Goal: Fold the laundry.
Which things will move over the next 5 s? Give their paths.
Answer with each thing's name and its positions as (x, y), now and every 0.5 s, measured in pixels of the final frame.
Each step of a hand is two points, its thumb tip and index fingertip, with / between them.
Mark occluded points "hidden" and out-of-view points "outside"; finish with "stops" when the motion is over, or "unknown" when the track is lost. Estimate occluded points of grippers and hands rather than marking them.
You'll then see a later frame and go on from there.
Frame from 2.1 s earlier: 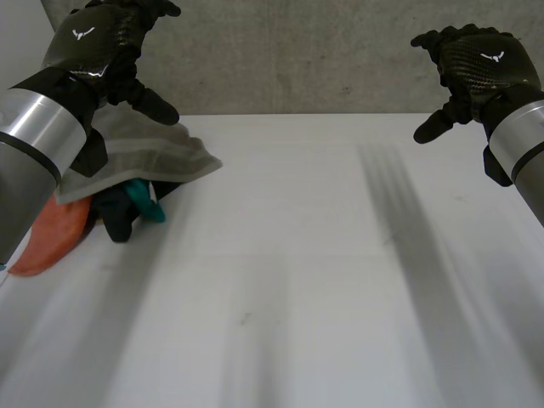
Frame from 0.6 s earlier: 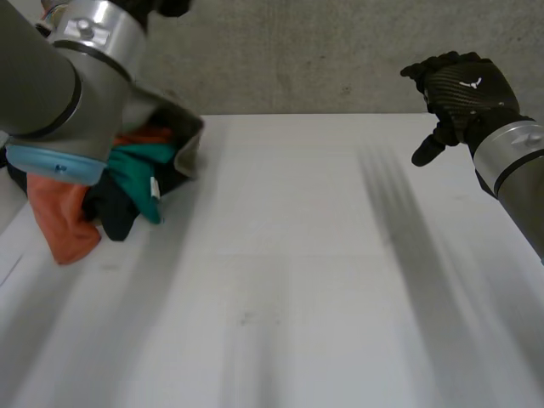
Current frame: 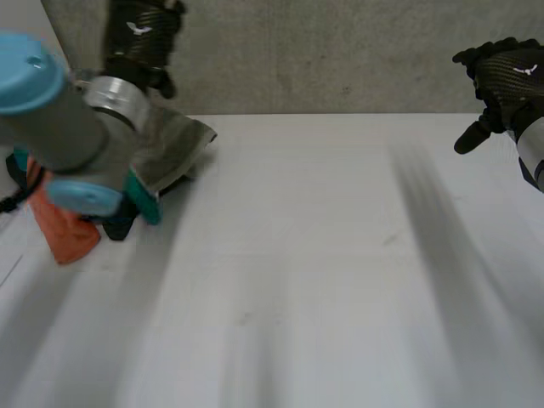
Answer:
grey towel: (146, 140) (143, 130) (212, 175) (332, 255) (327, 293) (327, 287) (324, 255) (311, 214) (262, 181) (212, 147) (205, 153)
left robot hand: (170, 93)/(182, 8) (113, 120)/(117, 78) (222, 157)/(234, 112) (405, 201)/(435, 126) (234, 231)/(255, 166) (227, 284)/(250, 232) (245, 249)/(263, 206) (214, 126)/(220, 112) outside outside outside
right robot hand: (459, 149)/(456, 59) (442, 181)/(433, 102) (443, 183)/(433, 105) (456, 167)/(450, 84) (439, 247)/(415, 172) (425, 290)/(406, 243) (432, 210)/(418, 187) (435, 170)/(424, 151) (356, 212)/(348, 173) (278, 255)/(273, 195) (259, 258)/(258, 201)

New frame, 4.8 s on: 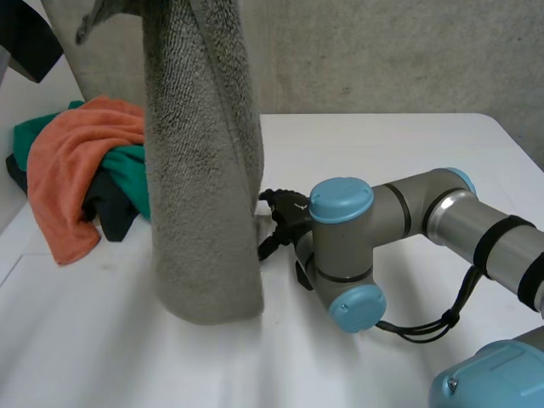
grey towel: (204, 153) (206, 153) (225, 142) (270, 115) (304, 110) (297, 178) (294, 196) (280, 210) (273, 209) (281, 178) (292, 139)
left robot hand: outside outside outside outside (145, 53)/(154, 38) (177, 168)/(186, 145) (155, 150)/(162, 127) (168, 153)/(176, 129) (176, 142)/(184, 120) (171, 132)/(178, 110) (164, 122)/(170, 102)
right robot hand: (259, 256)/(261, 196) (260, 262)/(254, 209) (293, 228)/(283, 184) (375, 135)/(366, 106) (436, 85)/(428, 66) (421, 182)/(409, 161) (438, 190)/(424, 172) (415, 260)/(399, 215) (399, 251)/(388, 223) (415, 205)/(406, 184) (439, 155)/(431, 135)

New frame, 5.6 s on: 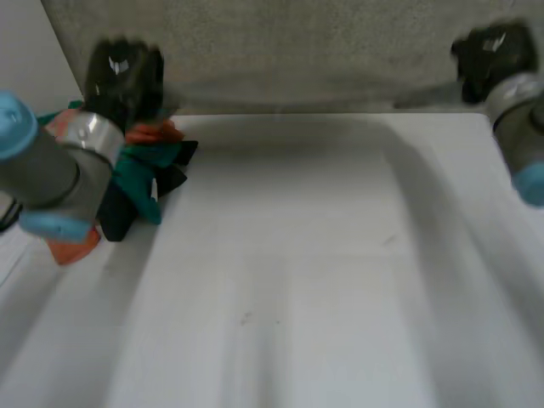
grey towel: (306, 94) (303, 162) (310, 238) (324, 254) (325, 245) (325, 245) (412, 258) (356, 254) (354, 257) (323, 258) (326, 259)
left robot hand: (155, 110)/(160, 92) (150, 192)/(157, 169) (125, 290)/(141, 262) (147, 257)/(165, 229) (186, 206)/(213, 150) (190, 218)/(216, 146) (194, 216)/(222, 138) (197, 223)/(225, 142) (219, 228)/(252, 145) (230, 225)/(263, 137) (343, 256)/(371, 178)
right robot hand: (468, 96)/(461, 76) (458, 191)/(447, 171) (499, 275)/(472, 252) (503, 252)/(479, 228) (475, 179)/(465, 146) (491, 296)/(468, 240) outside (279, 274)/(264, 253) (411, 265)/(397, 235) (311, 321)/(256, 252) (394, 250)/(388, 173)

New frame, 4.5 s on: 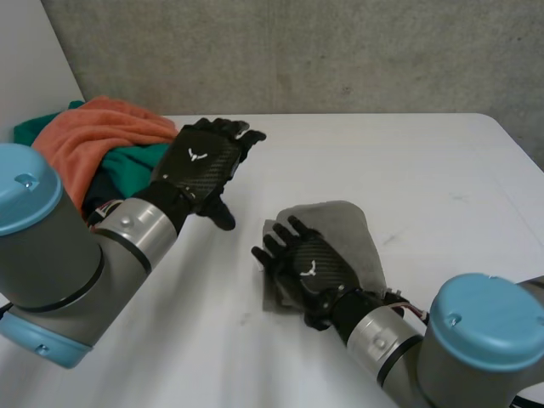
grey towel: (323, 258) (326, 259) (316, 261) (316, 261) (332, 253) (427, 210) (514, 181) stops
orange towel: (88, 165) (88, 165) (88, 165) (88, 165) (88, 165) (88, 165) (88, 165) (88, 165) (122, 128) (198, 123) (327, 291)
left robot hand: (230, 225)/(263, 137) (343, 256)/(371, 178) (282, 288)/(295, 222) (311, 250)/(385, 158) (307, 286)/(395, 182) (308, 264)/(395, 155) (315, 252)/(400, 138) (146, 139)/(165, 44) (133, 79)/(132, 11) (210, 90)/(221, 38) (261, 230)/(295, 147)
right robot hand: (311, 321)/(256, 252) (394, 250)/(388, 173) (358, 294)/(344, 229) (371, 309)/(363, 229) (357, 266)/(354, 229) (452, 201)/(453, 175) (537, 187)/(539, 173) (470, 164)/(453, 101) (435, 190)/(410, 109) (426, 234)/(399, 150) (436, 260)/(404, 178)

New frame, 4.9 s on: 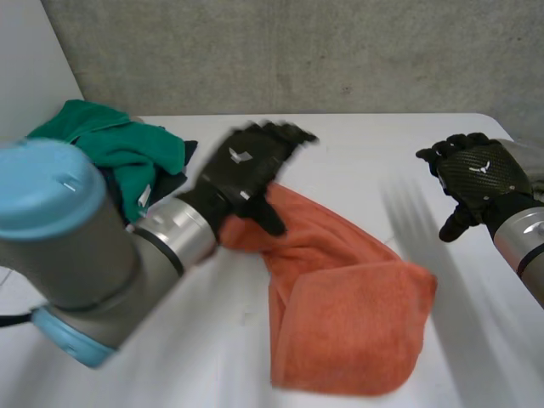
orange towel: (327, 291) (327, 253) (340, 64) (316, 218) (306, 233) (304, 233) (319, 232) (324, 168) (321, 99) (325, 166) (309, 184)
left robot hand: (280, 230)/(314, 139) (198, 197)/(225, 142) (167, 30)/(174, 8) (182, 243)/(194, 214) (162, 196)/(180, 120) (184, 201)/(192, 127) (213, 227)/(220, 184) (230, 242)/(237, 218) outside (184, 180)/(193, 160) (188, 142)/(195, 120)
right robot hand: (445, 236)/(419, 154) (417, 284)/(371, 213) (443, 58)/(438, 30) (425, 236)/(403, 204) (428, 212)/(418, 152) (385, 215)/(383, 189) (400, 170)/(388, 142) (410, 143)/(390, 115) outside (427, 245)/(425, 206) (420, 259)/(419, 220)

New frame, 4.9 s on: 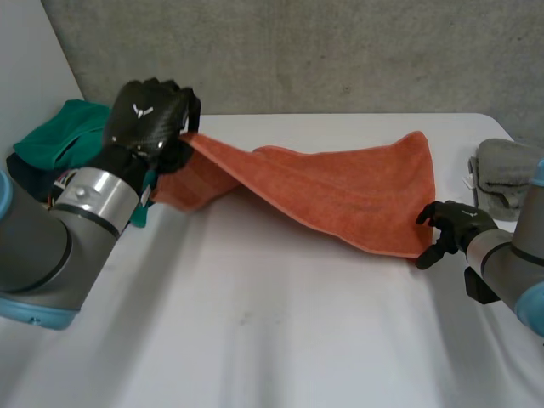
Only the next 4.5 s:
orange towel: (316, 187) (280, 170) (305, 213) (330, 89) (327, 193) (325, 270) (319, 237) (302, 13) (313, 187) (320, 229)
left robot hand: (186, 151)/(194, 129) (194, 104)/(197, 84) (156, 186)/(162, 166) (136, 20)/(143, 3) (132, 207)/(148, 183) (137, 331)/(160, 301) (168, 221)/(187, 192) outside (149, 228)/(162, 197) (138, 229)/(157, 197)
right robot hand: (421, 264)/(419, 221) (418, 237)/(417, 217) (513, 176)/(495, 159) outside outside (523, 286)/(494, 264) (470, 194)/(455, 170) outside (479, 209)/(461, 182) (499, 207)/(479, 180)

